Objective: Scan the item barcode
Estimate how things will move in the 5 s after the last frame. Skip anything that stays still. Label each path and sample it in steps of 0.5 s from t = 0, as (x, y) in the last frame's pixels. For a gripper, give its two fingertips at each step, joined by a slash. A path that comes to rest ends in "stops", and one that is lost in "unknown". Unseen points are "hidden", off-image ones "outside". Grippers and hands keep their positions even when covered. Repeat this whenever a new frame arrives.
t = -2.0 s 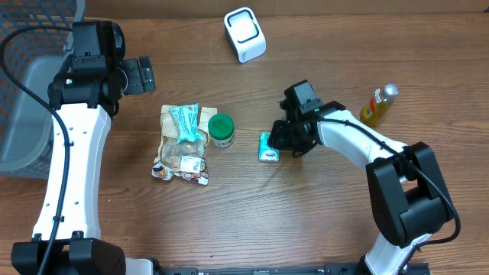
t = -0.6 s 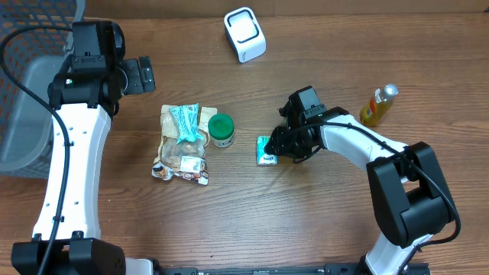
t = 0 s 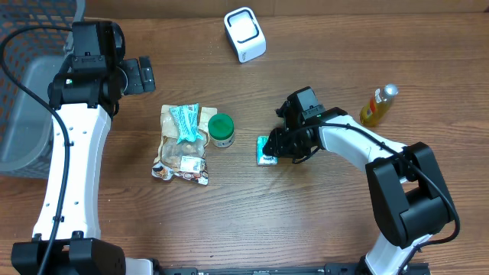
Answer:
small teal tissue pack: (267, 150) (267, 150) (275, 138) (283, 126) (286, 129) (288, 135) (290, 141) (289, 141) (286, 143) (284, 146) (289, 140)
robot's right gripper: (265, 152)/(276, 153) (270, 151)/(276, 152) (267, 153)/(267, 153) (286, 126)/(286, 126) (304, 134)/(304, 134) (296, 143)/(296, 143) (296, 143)/(296, 143) (295, 143)/(295, 143) (291, 142)/(291, 142) (288, 150)/(288, 150) (296, 141)/(296, 141)

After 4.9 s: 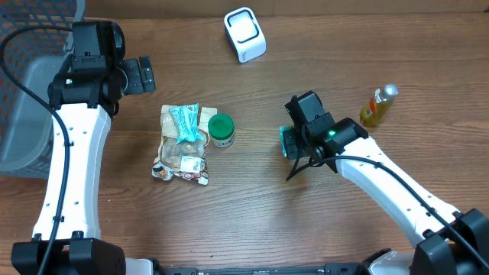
small teal tissue pack: (290, 141) (286, 133) (283, 124) (278, 56) hidden (243, 8) (252, 10) (278, 36) (321, 104) (344, 137) (349, 143)
robot's right gripper: (296, 142)/(296, 142) (296, 141)/(296, 141) (292, 136)/(292, 136) (283, 40)/(283, 40) (254, 21)/(254, 21) (243, 11)/(243, 11) (254, 15)/(254, 15) (289, 38)/(289, 38) (335, 126)/(335, 126) (350, 134)/(352, 134) (334, 131)/(368, 136)

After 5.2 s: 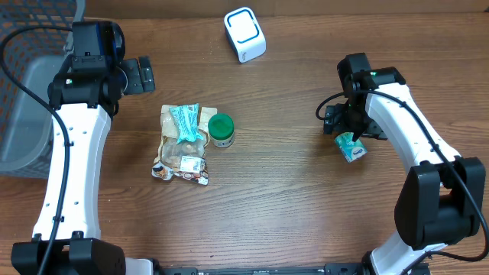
robot's right gripper: (332, 131)/(370, 137) (320, 109)/(359, 117) (261, 115)/(299, 116) (236, 113)/(275, 112) (236, 113)/(275, 112) (236, 113)/(275, 112) (236, 113)/(275, 112) (233, 107)/(271, 106) (224, 95)/(261, 95) (219, 92)/(255, 97) (211, 112)/(245, 117)

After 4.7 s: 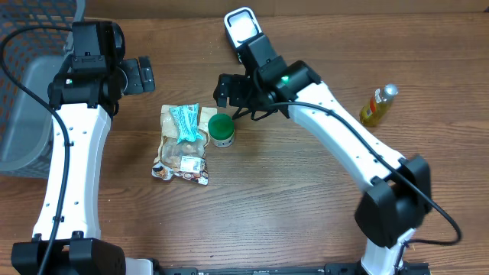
white jar with green lid: (222, 130) (222, 130) (222, 131) (236, 132) (258, 129) (268, 128) stops
robot's right gripper: (217, 98)/(251, 104) (203, 124)/(238, 125) (212, 129)/(237, 130) (231, 131)/(252, 132) (258, 127)/(279, 127) (254, 129)/(289, 129) (250, 127)/(285, 127) (253, 126)/(287, 128) (255, 130)/(285, 132) (260, 131)/(281, 132) (256, 133)/(285, 132)

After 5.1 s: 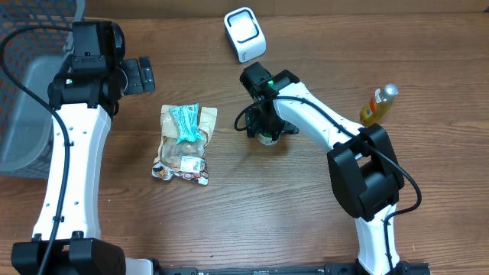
white jar with green lid: (268, 128) (268, 128) (268, 128) (268, 128) (275, 139) (266, 151) (250, 161) (248, 160) (245, 160) (255, 131) hidden
robot's right gripper: (256, 133)/(284, 132) (258, 132)/(282, 133) (259, 131)/(281, 134) (258, 130)/(281, 133) (267, 140)/(288, 142) (253, 150)/(275, 153) (237, 160)/(259, 168) (233, 160)/(254, 169) (232, 160)/(253, 169) (246, 127)/(267, 130) (248, 74)/(270, 71)

